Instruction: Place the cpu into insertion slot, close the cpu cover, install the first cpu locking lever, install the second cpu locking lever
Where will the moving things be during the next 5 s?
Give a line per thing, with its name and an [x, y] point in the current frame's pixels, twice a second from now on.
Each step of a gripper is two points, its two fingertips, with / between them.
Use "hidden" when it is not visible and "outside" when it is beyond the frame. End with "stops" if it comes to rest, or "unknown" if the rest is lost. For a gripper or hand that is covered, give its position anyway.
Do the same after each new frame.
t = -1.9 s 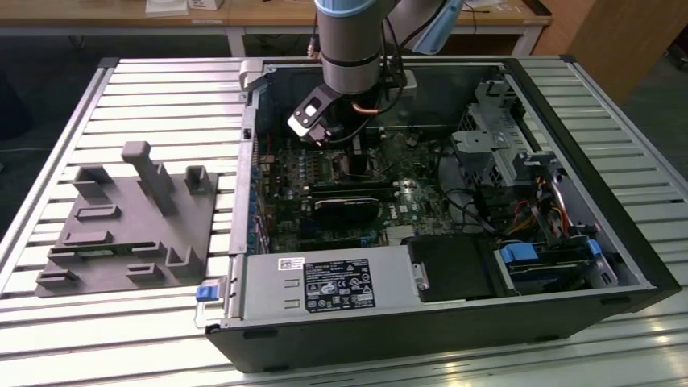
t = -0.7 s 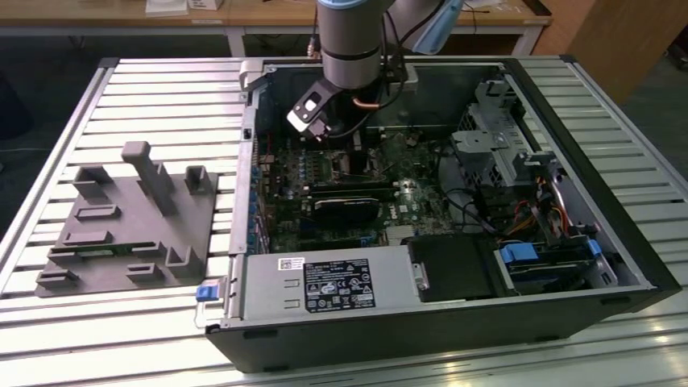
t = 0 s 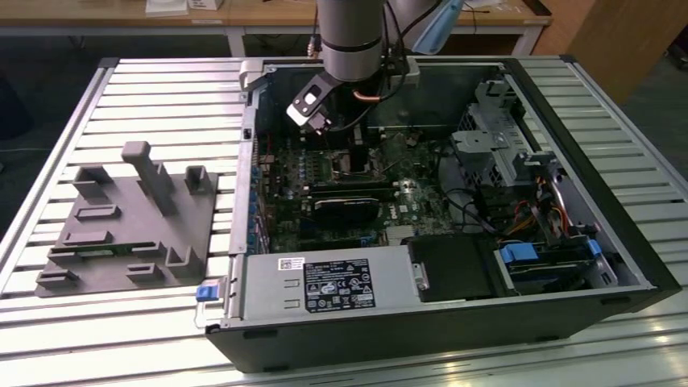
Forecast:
gripper: [358, 177]/[354, 154] [358, 177]/[354, 154] [357, 174]/[355, 159] [357, 170]/[355, 163] [356, 166]/[356, 166] [356, 166]/[356, 166] [356, 164]/[356, 164] [357, 161]/[357, 161] [357, 156]/[357, 156] stops

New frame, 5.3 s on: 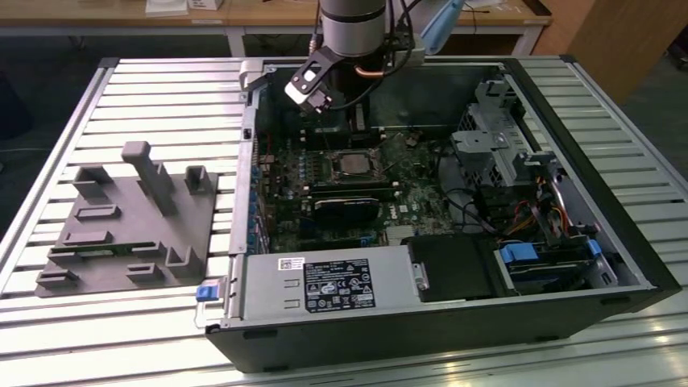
gripper: [358, 153]/[358, 153] [358, 153]/[358, 153] [358, 151]/[358, 151] [359, 150]/[359, 149] [366, 149]/[366, 149] [373, 149]/[373, 148] [374, 148]/[374, 148] [375, 147]/[375, 147] [375, 147]/[375, 147] [379, 147]/[379, 147] [386, 146]/[386, 146]

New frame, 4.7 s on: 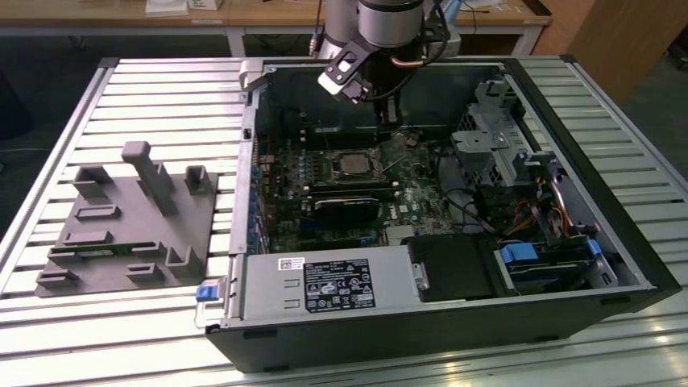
gripper: [382, 147]/[382, 146] [389, 146]/[389, 146] [398, 146]/[398, 145] [407, 145]/[407, 145] [414, 145]/[414, 145] [417, 147]/[417, 147] [417, 150]/[417, 150] [415, 153]/[415, 153] stops

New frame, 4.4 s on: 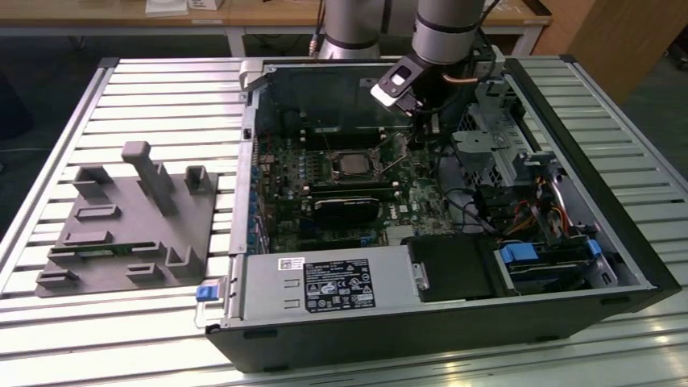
metal cpu socket cover: [392, 152] [391, 151] [390, 150] [389, 149] [384, 148] [377, 148] [370, 150] [363, 155] [356, 162] stops
gripper: [415, 154]/[414, 154] [412, 154]/[412, 154] [408, 155]/[408, 154] [404, 155]/[404, 155] [399, 155]/[399, 155] [391, 156]/[391, 156] [384, 156]/[384, 156] [378, 157]/[378, 156] stops

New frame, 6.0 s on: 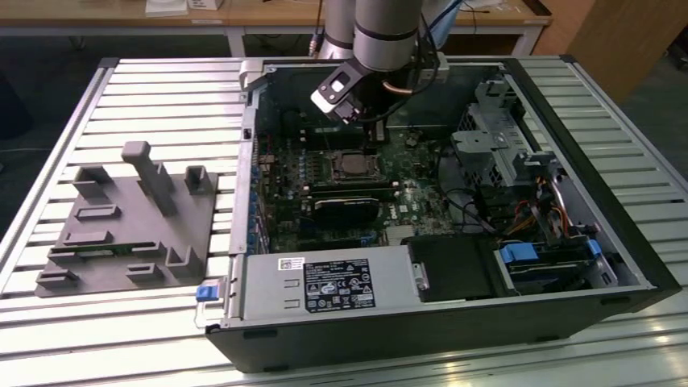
gripper: [369, 160]/[369, 160] [365, 160]/[365, 160] [361, 161]/[361, 161] [358, 161]/[357, 161] stops

